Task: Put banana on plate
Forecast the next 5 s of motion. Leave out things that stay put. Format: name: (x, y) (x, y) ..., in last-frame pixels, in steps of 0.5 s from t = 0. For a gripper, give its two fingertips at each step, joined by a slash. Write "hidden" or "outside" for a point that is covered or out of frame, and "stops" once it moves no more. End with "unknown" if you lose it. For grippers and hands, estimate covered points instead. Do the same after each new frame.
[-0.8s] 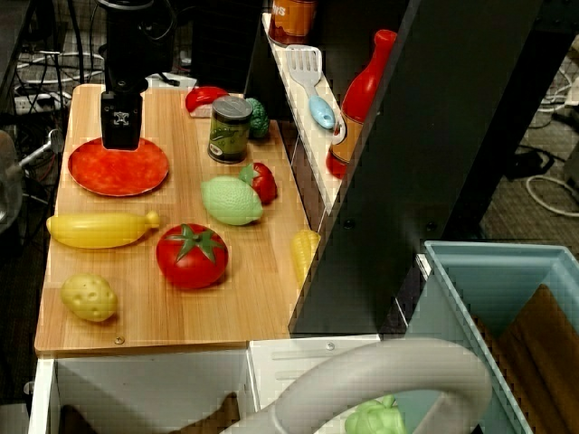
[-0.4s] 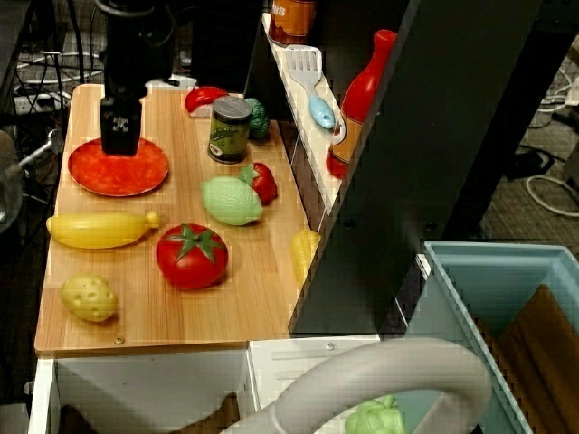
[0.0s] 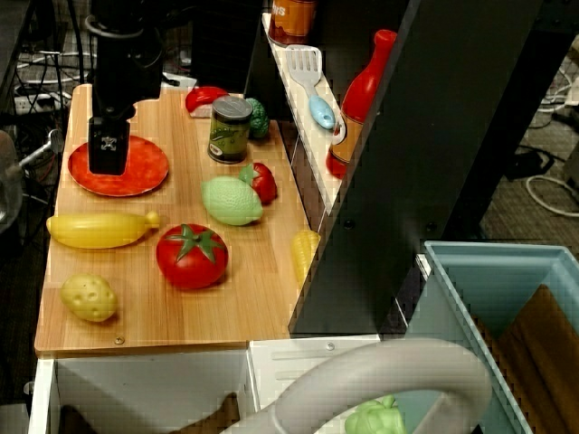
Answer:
yellow toy banana: (101, 230) (101, 230) (101, 230) (100, 227) (102, 216) (104, 172) (97, 107) (100, 123) (101, 142) (102, 160) (102, 164)
black robot gripper: (107, 172)/(114, 128) (93, 209)/(101, 162) (91, 236)/(99, 189) (94, 250)/(100, 206) (100, 245)/(104, 206) (100, 198)/(106, 163) (91, 131)/(99, 99) (94, 148)/(101, 114) (92, 166)/(100, 132) (91, 185)/(99, 150) (90, 189)/(99, 154)

